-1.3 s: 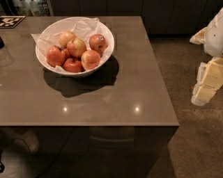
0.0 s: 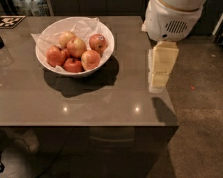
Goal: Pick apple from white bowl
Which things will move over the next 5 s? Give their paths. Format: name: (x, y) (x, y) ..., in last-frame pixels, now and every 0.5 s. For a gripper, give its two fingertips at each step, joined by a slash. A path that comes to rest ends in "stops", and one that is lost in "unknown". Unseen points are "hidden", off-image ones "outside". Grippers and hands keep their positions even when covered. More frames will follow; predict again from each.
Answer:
robot gripper: (156, 91)/(143, 29) (145, 83)/(134, 22) (130, 65)/(126, 6) (112, 50)/(110, 2) (99, 44)/(100, 0) (90, 42)/(92, 0) (84, 41)/(87, 1) (76, 50)/(80, 11) (74, 55)/(78, 17) (74, 58)/(79, 22) (74, 60)/(80, 26)

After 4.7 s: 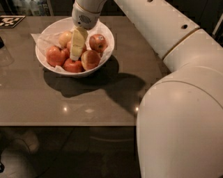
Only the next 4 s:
red-yellow apple: (77, 48) (77, 48) (77, 48) (77, 48) (77, 48) (77, 48) (77, 48) (77, 38) (75, 25)
robot gripper: (74, 59)/(79, 24) (74, 61)/(80, 26) (74, 61)/(80, 28) (74, 65)/(79, 32) (74, 64)/(79, 35) (74, 60)/(79, 39) (75, 57)/(78, 42) (75, 48)/(79, 33) (73, 36)/(77, 21)

